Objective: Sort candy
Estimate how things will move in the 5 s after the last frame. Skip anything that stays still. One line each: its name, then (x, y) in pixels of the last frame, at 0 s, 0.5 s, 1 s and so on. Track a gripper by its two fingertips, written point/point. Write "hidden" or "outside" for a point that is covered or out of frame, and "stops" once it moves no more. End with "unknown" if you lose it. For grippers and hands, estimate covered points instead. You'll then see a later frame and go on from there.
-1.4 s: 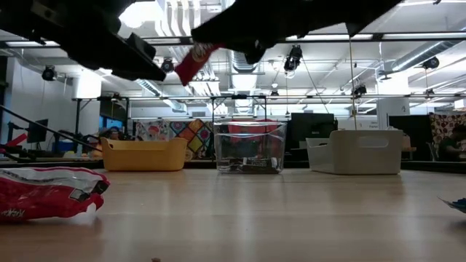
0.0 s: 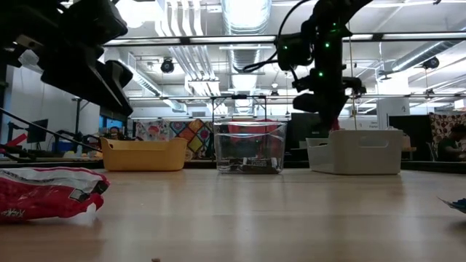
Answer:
dark brown chocolate bar: hidden hidden hidden hidden hidden hidden hidden (126, 51) (178, 67) (180, 67) (182, 64)
robot's left gripper: (128, 112)/(120, 110) (104, 117)/(91, 112) outside outside outside outside (17, 115)/(16, 115) (146, 63)/(146, 63) (178, 69)/(178, 69) (182, 68)/(182, 68) (184, 64)/(184, 64)
robot's right gripper: (328, 126)/(331, 125) (325, 127)/(330, 123) (308, 114)/(314, 112) (302, 111)/(308, 109) (301, 110)/(307, 108) (301, 110)/(306, 107) (278, 95)/(283, 95) (242, 49)/(243, 53) (206, 32)/(212, 35) (189, 35)/(200, 42) (187, 41)/(194, 47)

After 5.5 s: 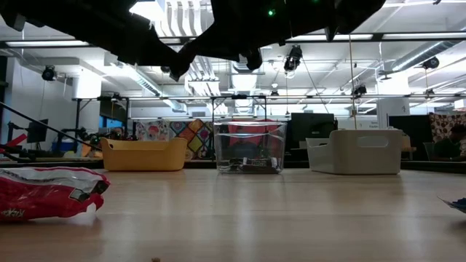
dark brown chocolate bar: (183, 61) (189, 66) (240, 108) (242, 135) (244, 156) stops
red and white KitKat pack: (48, 193) (48, 193) (48, 193) (48, 193) (48, 193) (48, 193) (48, 193) (47, 193) (43, 195) (62, 163) (131, 92)
robot's left gripper: (185, 62)/(185, 62) (184, 62)/(186, 63) (179, 72)/(182, 74) (177, 76)/(180, 78) (179, 87)/(177, 87) (111, 109)/(93, 101) (70, 120)/(32, 105) (55, 161)/outside (40, 207)/outside (8, 195)/(4, 195) (107, 115)/(106, 115)
robot's right gripper: (190, 49)/(191, 50) (196, 56)/(196, 56) (239, 98)/(240, 98) (253, 115)/(256, 115) (250, 107)/(258, 107) (243, 63)/(249, 67) (258, 39)/(262, 48) (269, 24)/(272, 37) (270, 27)/(273, 40) (268, 43)/(271, 54) (228, 51)/(231, 59)

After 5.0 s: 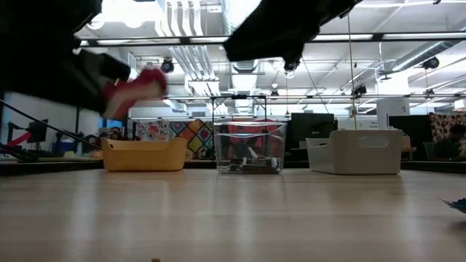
red and white KitKat pack: (131, 92) (157, 61) (167, 60) (175, 61) (193, 72) (228, 90) (277, 106) (325, 123) (355, 132) hidden hidden
robot's left gripper: (107, 115)/(106, 115) (139, 80)/(139, 80) (160, 79)/(159, 79) (163, 71)/(162, 71) (164, 83)/(161, 81) (158, 103)/(153, 100) (156, 106)/(152, 103) (156, 106)/(152, 102) (156, 106)/(152, 102) (152, 85)/(146, 77) (141, 67)/(135, 60)
robot's right gripper: (228, 51)/(231, 59) (182, 17)/(188, 28) (176, 41)/(184, 53) (181, 49)/(182, 50) (185, 56)/(186, 58) (244, 82)/(245, 82) (327, 101)/(329, 101) (349, 124)/(350, 123) (345, 124)/(351, 122) (334, 114)/(341, 112) (322, 88)/(325, 90)

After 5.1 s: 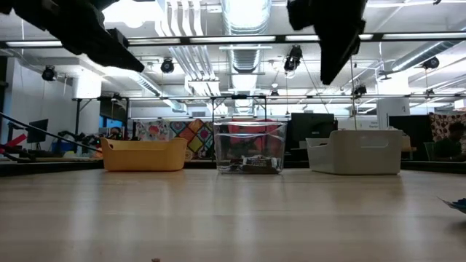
white and blue Hershey's bar: (459, 205) (459, 205) (459, 205) (459, 205) (459, 204) (457, 202) (382, 156) (264, 112) (221, 91) (214, 89) (186, 113)
robot's left gripper: (140, 68)/(134, 63) (136, 84)/(128, 84) (139, 85)/(131, 84) (139, 106)/(130, 107) (139, 108)/(130, 110) (147, 99)/(139, 100) (157, 78)/(145, 75) (172, 83)/(150, 80) (188, 87)/(166, 84) (190, 82)/(188, 82) (175, 98)/(174, 98)
robot's right gripper: (324, 83)/(326, 86) (379, 86)/(370, 91) outside outside outside outside (435, 174)/(428, 174) (261, 122)/(261, 126) (216, 94)/(217, 99) (208, 92)/(209, 98) (217, 108)/(224, 128)

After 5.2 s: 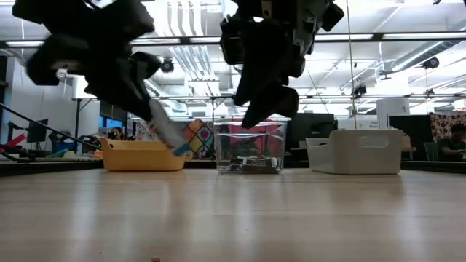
white and blue Hershey's bar: (166, 127) (151, 105) (149, 129) (152, 140) hidden hidden hidden hidden hidden hidden hidden
robot's left gripper: (155, 115)/(154, 116) (142, 97)/(142, 97) (142, 122)/(142, 122) (149, 129)/(151, 130) (150, 120)/(151, 118) (63, 88)/(48, 79) outside outside outside outside (59, 117)/(58, 117)
robot's right gripper: (234, 106)/(241, 126) (236, 101)/(240, 116) (232, 108)/(237, 118) (231, 109)/(236, 118) (231, 110)/(236, 120) (231, 111)/(236, 120) (232, 111)/(236, 120) (232, 110)/(237, 120) (234, 108)/(238, 118) (234, 107)/(238, 118) (159, 77)/(164, 90)

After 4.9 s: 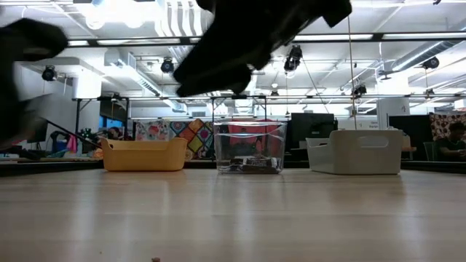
dark brown chocolate bar: (20, 125) (120, 108) (128, 109) (146, 107) (218, 86) (240, 105) (238, 146) (240, 155) stops
robot's left gripper: (11, 127)/(11, 127) (119, 108)/(119, 108) (129, 105)/(129, 105) (132, 102)/(126, 107) (137, 67)/(130, 74) (126, 10)/(118, 8) outside (115, 14)/(111, 10) (106, 11)/(103, 8) (109, 12)/(107, 9) (105, 19)/(102, 15)
robot's right gripper: (179, 83)/(182, 96) (137, 98)/(151, 105) (135, 97)/(144, 102) (156, 105)/(157, 106) (228, 67)/(228, 67) (249, 105)/(249, 105) (239, 111)/(244, 112) (225, 95)/(228, 95) (254, 80)/(255, 82) (278, 66)/(278, 68) (293, 40)/(293, 42)

